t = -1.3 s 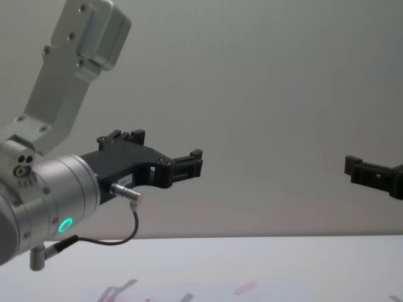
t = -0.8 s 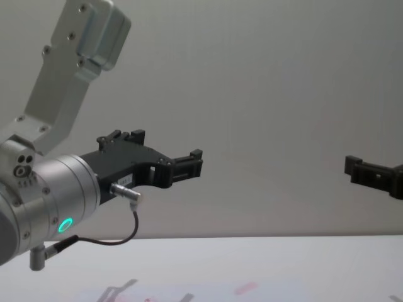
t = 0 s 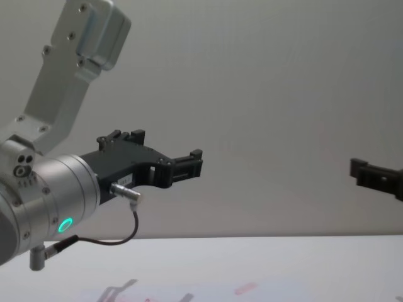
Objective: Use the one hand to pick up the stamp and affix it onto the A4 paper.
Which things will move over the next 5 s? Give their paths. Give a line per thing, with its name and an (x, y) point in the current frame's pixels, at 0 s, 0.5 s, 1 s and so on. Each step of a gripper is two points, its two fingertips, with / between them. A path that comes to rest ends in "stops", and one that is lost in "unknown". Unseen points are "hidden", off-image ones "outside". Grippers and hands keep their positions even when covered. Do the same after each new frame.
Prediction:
wooden block stamp: hidden hidden hidden hidden hidden hidden hidden hidden (366, 242) (322, 257) hidden
right gripper: (355, 167)/(402, 152) outside outside outside outside outside outside outside (368, 240)/(377, 231) (323, 255)/(339, 246) outside

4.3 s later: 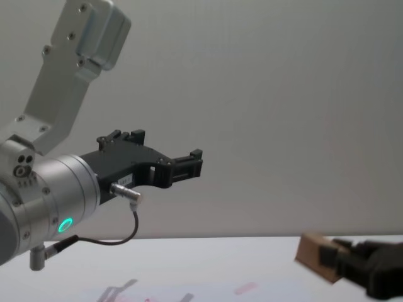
wooden block stamp: (322, 257) hidden hidden (296, 301) (341, 212) hidden hidden hidden hidden hidden hidden
right gripper: (323, 255)/(339, 246) outside outside outside (344, 213)/(364, 208) outside outside outside outside outside outside

